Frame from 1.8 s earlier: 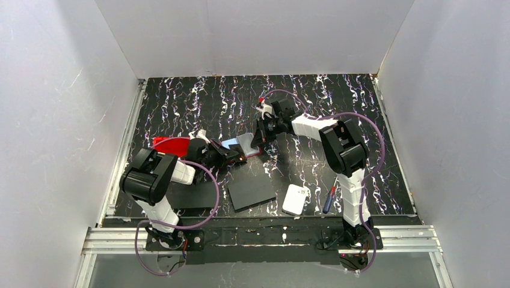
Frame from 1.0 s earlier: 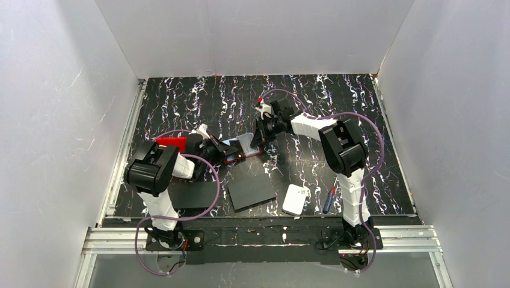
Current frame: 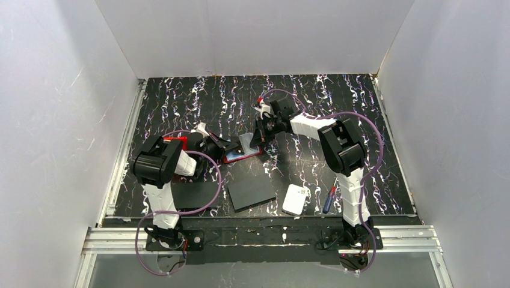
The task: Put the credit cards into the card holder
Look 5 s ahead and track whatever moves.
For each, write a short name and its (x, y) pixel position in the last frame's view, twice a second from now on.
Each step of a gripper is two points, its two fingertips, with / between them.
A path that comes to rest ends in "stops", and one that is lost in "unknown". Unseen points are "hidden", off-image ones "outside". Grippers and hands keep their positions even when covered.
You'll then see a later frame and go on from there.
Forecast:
black credit card: (235, 146) (236, 145) (236, 144) (237, 143) (239, 142) (241, 143) (246, 143) (249, 142) stops
left gripper: (233, 145)/(232, 149) (233, 144)/(232, 148) (233, 143)/(232, 147) (236, 143)/(234, 147) (239, 143)/(237, 147) (243, 142)/(238, 148) (251, 141)/(240, 147) (253, 143)/(241, 146) (249, 143)/(239, 146) (240, 142)/(235, 145) (239, 140)/(232, 143)
right gripper: (250, 145)/(254, 146) (253, 144)/(257, 145) (255, 143)/(259, 144) (257, 142)/(261, 144) (257, 142)/(261, 143) (257, 142)/(261, 143) (257, 142)/(261, 143) (257, 142)/(261, 143) (259, 141)/(263, 142) (261, 139)/(265, 141) (261, 137)/(266, 139)

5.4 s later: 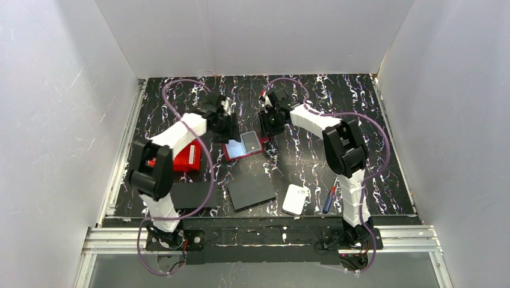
left gripper: (240, 139)/(229, 142) (196, 133)/(179, 138) (199, 142)/(183, 149) (201, 148)/(185, 153) (203, 151)/(189, 156) (200, 152)/(190, 157) (197, 153)/(191, 156) (194, 153)/(189, 156) (203, 152)/(190, 157) (204, 150)/(193, 157) (201, 150)/(194, 155)
right gripper: (261, 135)/(267, 138) (232, 135)/(244, 136) (218, 139)/(234, 139) (219, 141)/(234, 141) (219, 142)/(234, 142) (219, 143)/(234, 142) (219, 143)/(234, 142) (220, 143)/(234, 142) (218, 145)/(233, 145) (212, 154)/(225, 157) (210, 157)/(222, 159)

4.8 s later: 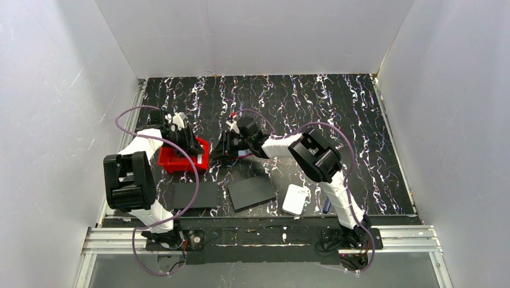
black credit card: hidden (196, 152) (194, 150) (182, 134) (203, 123) (234, 108) (237, 107) (255, 129) (253, 139) (250, 148) (247, 145)
left gripper: (202, 150)/(194, 155) (198, 150)/(194, 154) (193, 148)/(190, 151) (180, 134)/(177, 138) (200, 123)/(196, 127) (232, 113)/(229, 116) (237, 112)/(222, 127) (238, 133)/(228, 140) (234, 143)/(227, 148) (231, 150)/(227, 155) (231, 151)/(227, 156)
right gripper: (210, 157)/(222, 159) (209, 158)/(221, 160) (209, 158)/(221, 160) (205, 162)/(218, 162) (236, 133)/(247, 135) (242, 115)/(252, 122) (243, 115)/(246, 118) (261, 128)/(263, 131) (258, 138)/(261, 141) (256, 145)/(258, 149) (253, 144)/(256, 147)

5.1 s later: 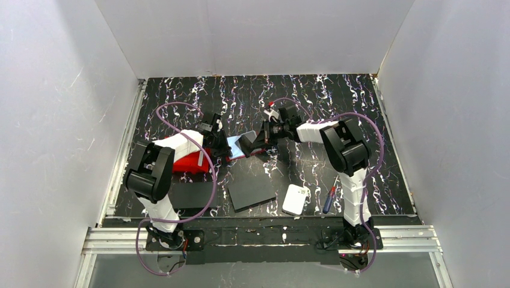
black credit card: (246, 145) (245, 142) (245, 142) (245, 142) (244, 143) (241, 143) (240, 144) (238, 144) stops
right gripper: (253, 144)/(255, 147) (249, 142)/(252, 145) (249, 141)/(253, 144) (251, 141)/(256, 143) (249, 140)/(254, 143) (245, 143)/(251, 146) (242, 144)/(249, 146) (239, 144)/(247, 146) (237, 144)/(246, 146) (239, 146)/(246, 147) (241, 146)/(246, 147)

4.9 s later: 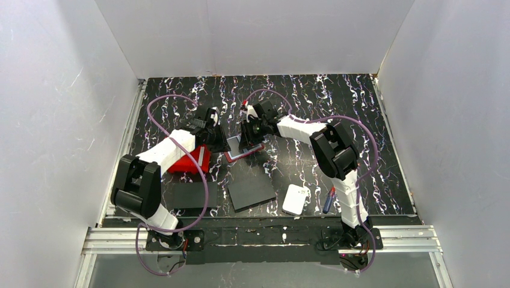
left gripper: (230, 149)/(223, 152) (232, 150)/(224, 154) (232, 151)/(223, 156) (231, 152)/(225, 157) (233, 149)/(224, 155) (233, 148)/(224, 155) (233, 148)/(224, 155) (234, 149)/(225, 155) (236, 148)/(227, 154) (239, 147)/(230, 152) (242, 141)/(235, 147)

